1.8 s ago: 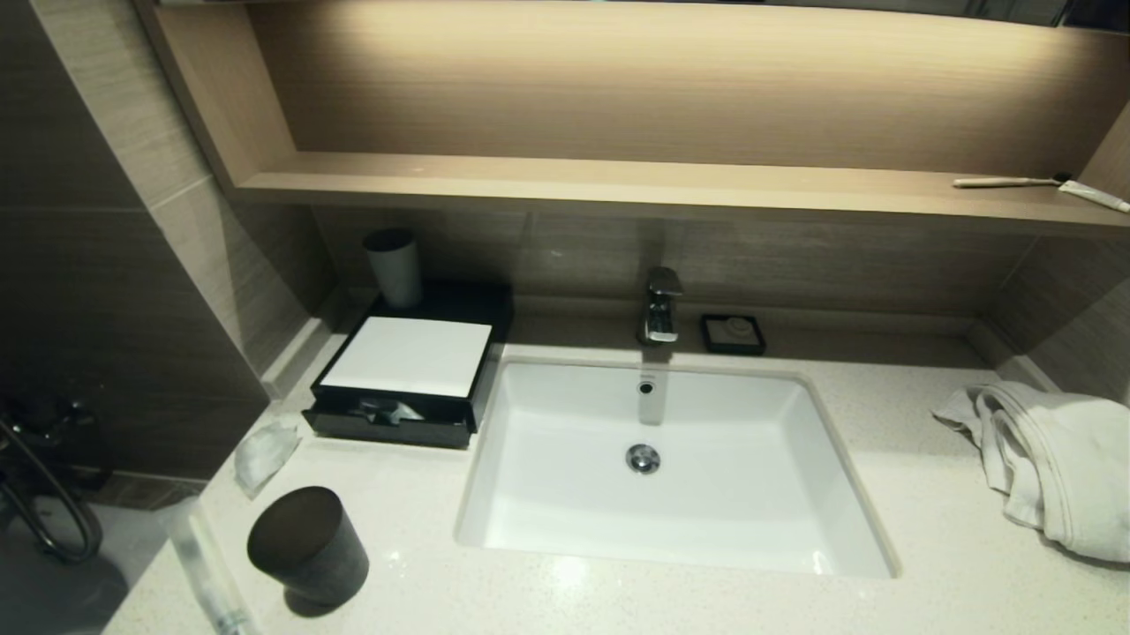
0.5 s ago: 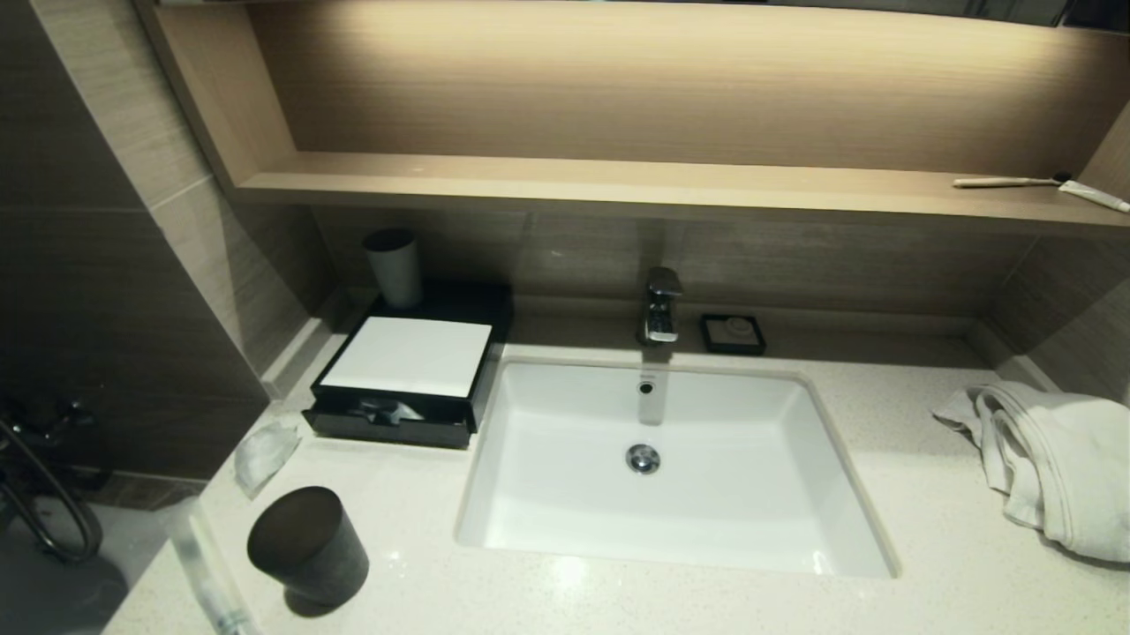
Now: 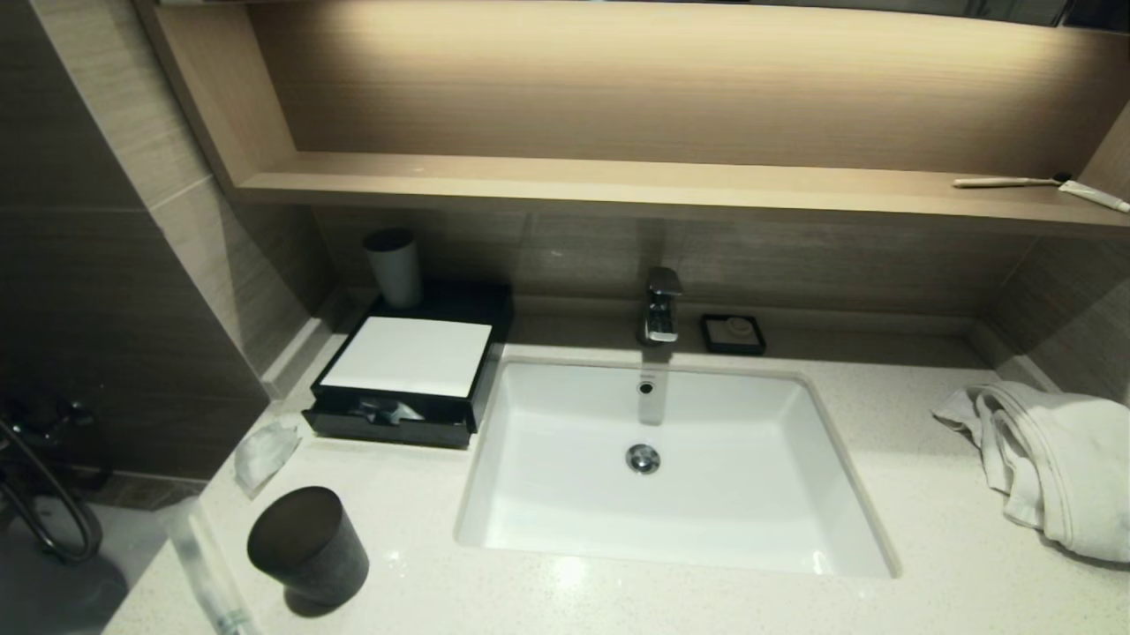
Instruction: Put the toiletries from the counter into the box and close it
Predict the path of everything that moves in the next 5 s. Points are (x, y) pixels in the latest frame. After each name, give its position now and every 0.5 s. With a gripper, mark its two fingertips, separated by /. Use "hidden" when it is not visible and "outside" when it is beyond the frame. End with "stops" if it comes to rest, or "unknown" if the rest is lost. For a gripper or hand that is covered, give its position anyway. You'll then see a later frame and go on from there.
robot's left gripper: outside outside outside outside outside outside outside outside (8, 603)/(12, 603) outside (131, 630)/(134, 631)

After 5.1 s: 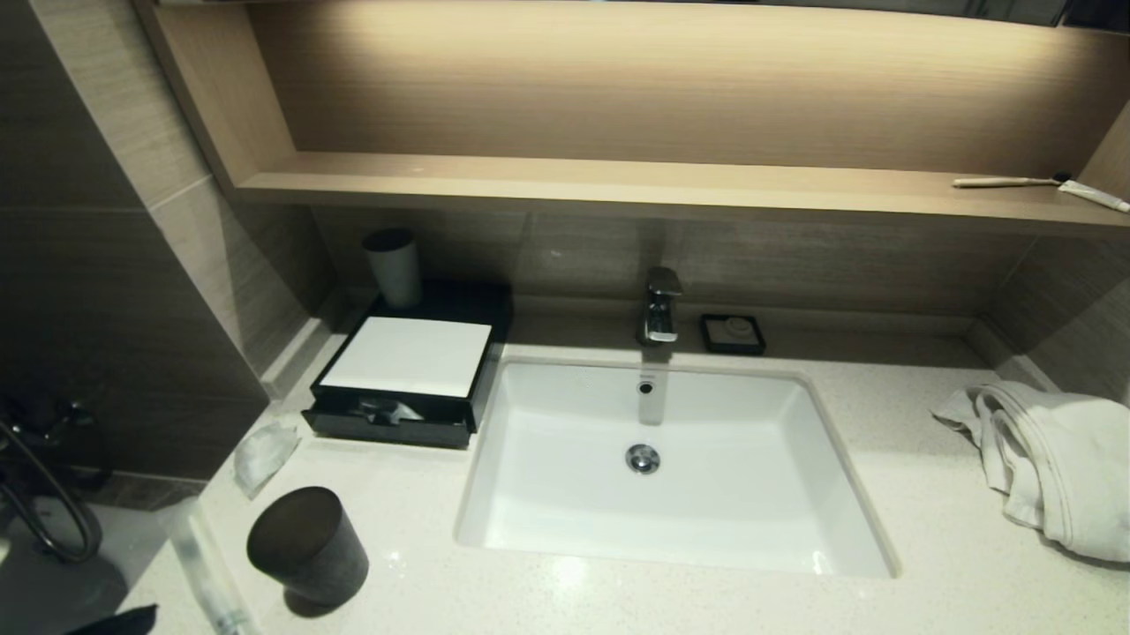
robot's left gripper: (145, 617)/(148, 618) outside outside (210, 616)/outside (233, 567)/(323, 597) (250, 556)/(338, 585) (268, 542)/(353, 574) (273, 538)/(358, 568) (291, 530)/(356, 551) (300, 533)/(347, 549) (291, 517)/(339, 532)

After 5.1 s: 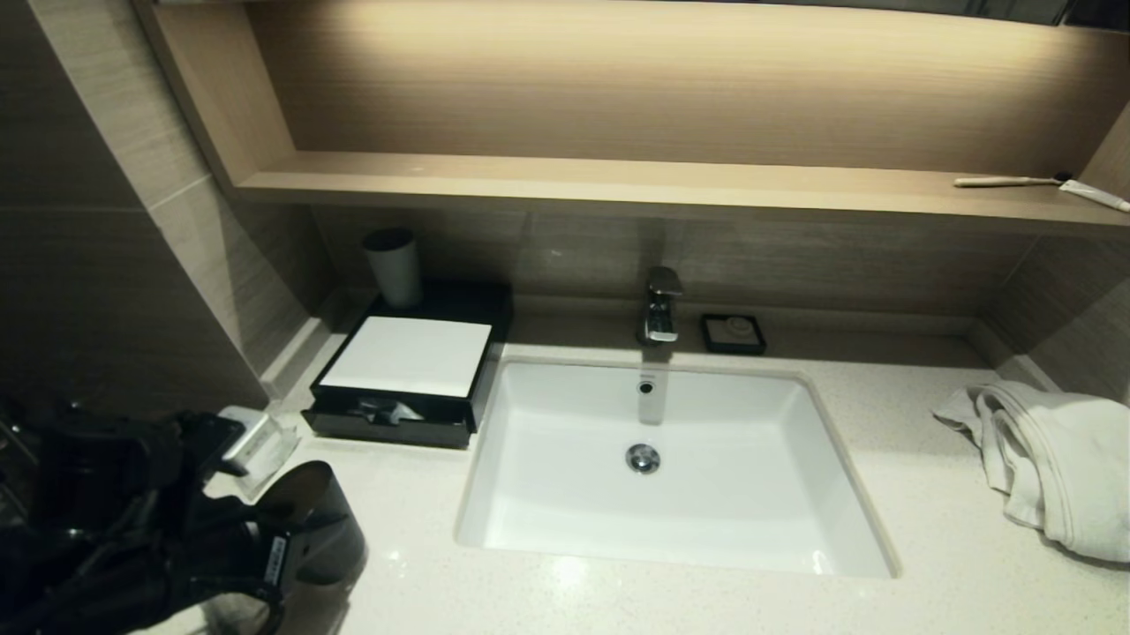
dark plastic cup: (311, 524) (312, 439) (333, 392) (356, 348) (372, 330) (394, 328) (402, 328) stops
robot's left gripper: (289, 512)/(337, 527) (287, 434)/(337, 446) (311, 342)/(358, 349) (333, 332)/(376, 337) (349, 321)/(390, 326) (373, 319)/(413, 324) (385, 320)/(425, 324) (385, 322)/(425, 327) (380, 322)/(432, 329) (370, 319)/(437, 327) (345, 333)/(422, 341)

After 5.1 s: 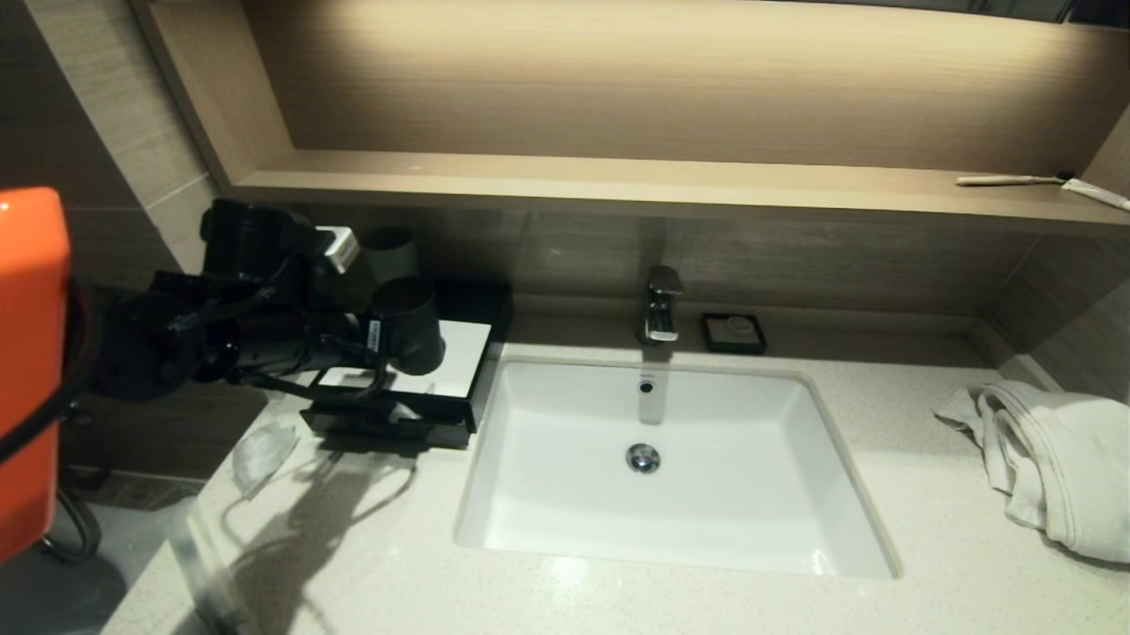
dark plastic cup: (410, 325) (410, 325) (410, 325) (410, 325) (410, 325) (413, 323) (421, 314) (430, 304) (434, 299) (439, 294) (443, 289)
robot's left gripper: (340, 335)/(418, 343) (338, 364)/(385, 368) (370, 379)/(372, 380) (382, 381)/(384, 382) (387, 373)/(389, 374) (402, 364)/(404, 365) (408, 357)/(410, 357) (417, 346)/(419, 346) (421, 334)/(423, 334) (423, 328)/(425, 328) (427, 321)/(428, 321)

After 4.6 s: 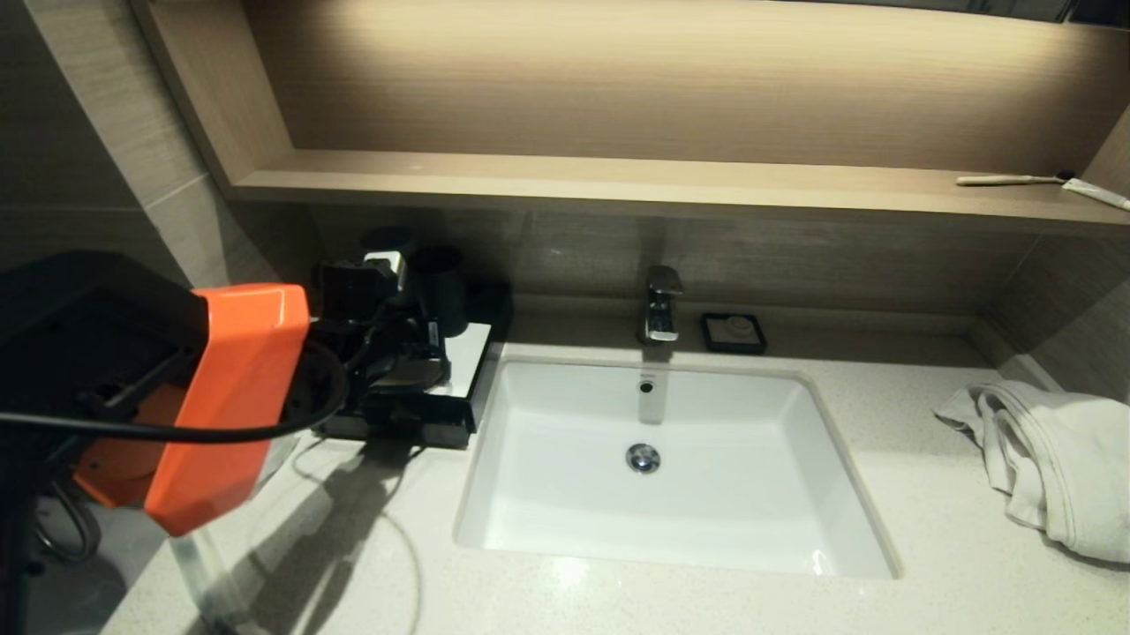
dark plastic cup: (440, 293) (443, 288) (447, 284) (451, 280) (455, 277) stops
robot's left gripper: (424, 325)/(426, 325) (427, 320)/(429, 320) (433, 319)/(435, 319) (439, 315)/(440, 315) (442, 312)/(443, 312) (444, 309)/(446, 309) (446, 309)/(447, 309) (448, 309)/(449, 309) (449, 308)/(451, 308) (449, 309)/(450, 309) (431, 320)/(432, 320)

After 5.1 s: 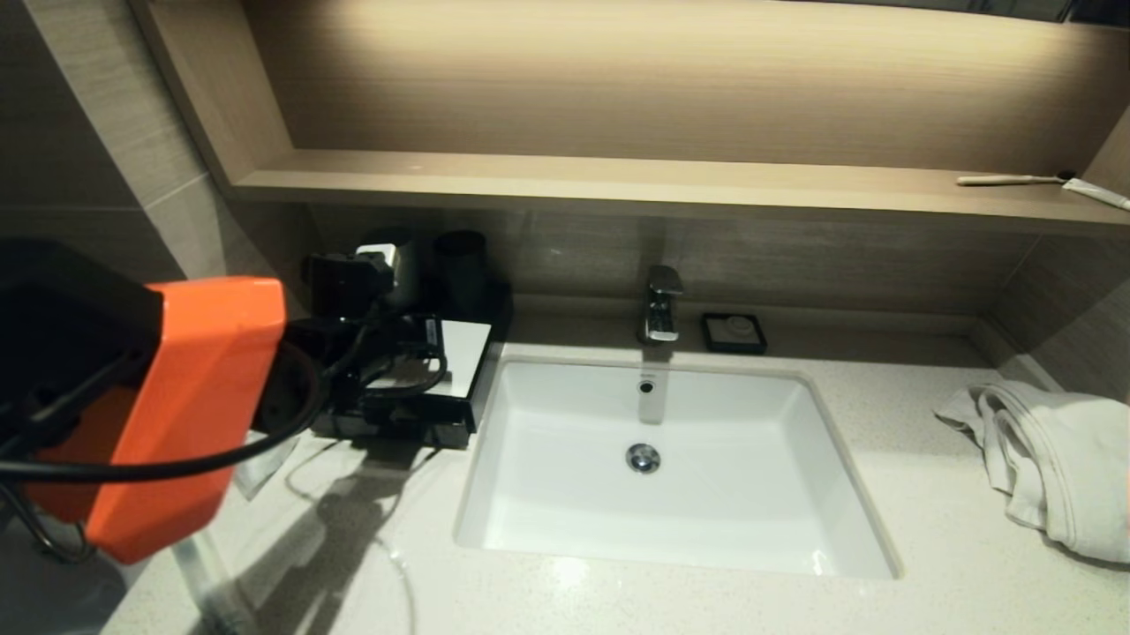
robot's left gripper: (420, 324)/(422, 324) (359, 355)/(361, 355) (335, 401)/(337, 401) (346, 410)/(348, 410) (356, 419)/(358, 419) (364, 426)/(366, 426) (367, 430)/(369, 430) (370, 427)/(372, 427) (372, 430)/(374, 430) (374, 428)/(376, 428) (378, 420)/(380, 420)

